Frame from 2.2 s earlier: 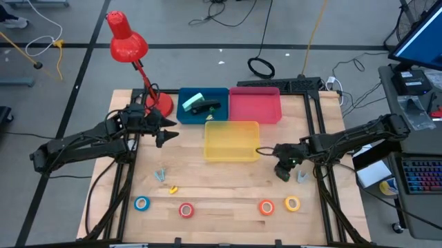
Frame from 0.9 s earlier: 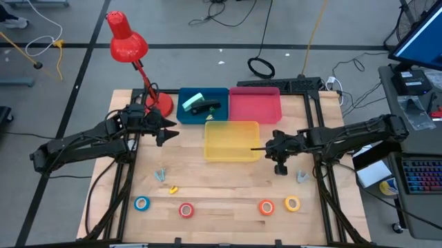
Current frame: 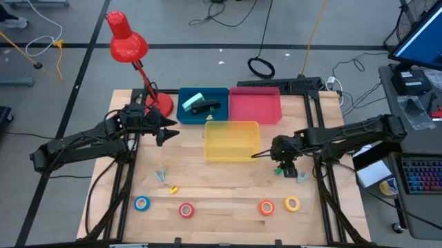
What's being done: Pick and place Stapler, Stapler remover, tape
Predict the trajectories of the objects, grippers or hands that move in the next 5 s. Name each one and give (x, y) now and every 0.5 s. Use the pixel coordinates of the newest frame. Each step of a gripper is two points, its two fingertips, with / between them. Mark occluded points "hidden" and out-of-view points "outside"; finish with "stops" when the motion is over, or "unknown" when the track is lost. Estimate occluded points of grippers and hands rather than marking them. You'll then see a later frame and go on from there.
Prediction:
small green staple remover: (278, 171) (278, 171) (278, 171) hidden hidden (227, 124) (213, 123) (210, 123) (210, 123) (210, 122) (210, 119)
robot's left gripper: (177, 123)/(180, 132) (177, 123)/(180, 132) (177, 123)/(180, 132) (177, 123)/(180, 132) (178, 121)/(181, 130) (182, 108)/(183, 118) (200, 112)/(201, 122) (212, 115)/(214, 125) (213, 116)/(214, 125) (213, 121)/(214, 123) (213, 119)/(213, 121)
robot's right gripper: (278, 168)/(276, 160) (281, 175)/(278, 167) (281, 174)/(278, 167) (280, 169)/(279, 167) (269, 161)/(269, 159) (226, 126)/(226, 124) (213, 126)/(213, 124) (210, 126)/(210, 124) stops

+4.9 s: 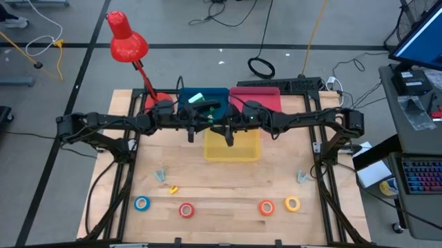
small green staple remover: (210, 121) (211, 111) hidden hidden hidden (218, 110) stops
robot's left gripper: (213, 121)/(214, 123) (207, 108)/(208, 110) (216, 108)/(217, 110) (219, 109)/(220, 112) (217, 105)/(221, 113) (207, 100)/(213, 111) (195, 127)/(199, 138) (185, 160)/(184, 172) (175, 176)/(180, 185) (169, 183)/(175, 192) (169, 184)/(177, 192)
robot's right gripper: (210, 129)/(211, 123) (214, 127)/(216, 120) (223, 115)/(225, 109) (225, 114)/(227, 108) (225, 114)/(227, 109) (231, 127)/(234, 124) (239, 153)/(241, 149) (238, 156)/(241, 151) (237, 153)/(240, 148) stops

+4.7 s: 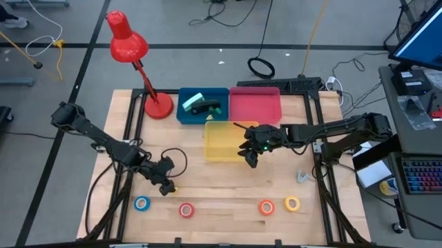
small yellow staple remover: (173, 189) hidden hidden hidden hidden hidden hidden hidden (200, 117) stops
robot's left gripper: (169, 183)/(176, 192) (170, 186)/(179, 194) (169, 186)/(177, 193) (171, 186)/(173, 188) (187, 175)/(189, 177) (210, 119)/(212, 120) (210, 111)/(212, 112) (203, 111)/(205, 114) (199, 109)/(207, 117) (179, 135)/(189, 142) (153, 169)/(163, 172)

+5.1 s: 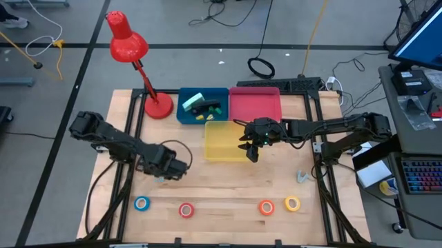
light blue staple remover: (160, 175) hidden hidden (160, 175) (160, 175) (175, 169) (191, 150) (204, 137) (219, 138) stops
robot's left gripper: (151, 173)/(162, 175) (148, 175)/(157, 176) (148, 175)/(157, 175) (151, 176)/(159, 175) (156, 173)/(157, 173) (178, 167)/(179, 167) (201, 142)/(202, 142) (208, 132)/(208, 132) (223, 132)/(223, 133) stops
robot's right gripper: (238, 146)/(239, 140) (237, 146)/(239, 140) (238, 146)/(239, 140) (238, 146)/(239, 140) (237, 146)/(239, 140) (235, 144)/(236, 138) (226, 136)/(227, 130) (225, 143)/(224, 136) (222, 141)/(222, 130) (222, 138)/(223, 131) (223, 137)/(223, 134)

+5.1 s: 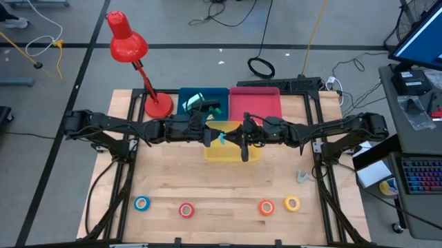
light blue staple remover: (221, 138) (221, 138) (222, 138) (222, 138) (223, 137) (232, 130) (236, 132) hidden hidden (245, 136) (245, 136)
robot's left gripper: (224, 132)/(225, 133) (224, 133)/(225, 134) (223, 134)/(225, 136) (222, 133)/(225, 137) (222, 134)/(224, 137) (221, 131)/(223, 133) (220, 130)/(223, 133) (221, 132)/(223, 134) (220, 132)/(223, 135) (220, 137)/(223, 141) (220, 139)/(223, 144)
robot's right gripper: (223, 136)/(223, 135) (223, 136)/(223, 136) (223, 137)/(223, 137) (224, 136)/(224, 136) (226, 133)/(226, 133) (229, 130)/(229, 130) (241, 137)/(241, 137) (244, 136)/(244, 136) (246, 136)/(246, 134) (262, 149)/(263, 147) (294, 165)/(298, 163)

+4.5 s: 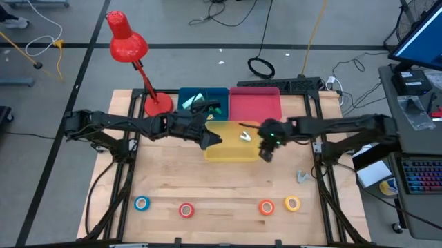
robot's right gripper: (258, 147)/(260, 144) (294, 165)/(298, 163) (297, 168)/(303, 166) (296, 173)/(301, 172) (298, 175)/(303, 174) (301, 175)/(301, 175) (294, 171)/(297, 171) (295, 180)/(297, 180) (292, 189)/(293, 189) (297, 194)/(299, 193) (296, 195)/(299, 193)

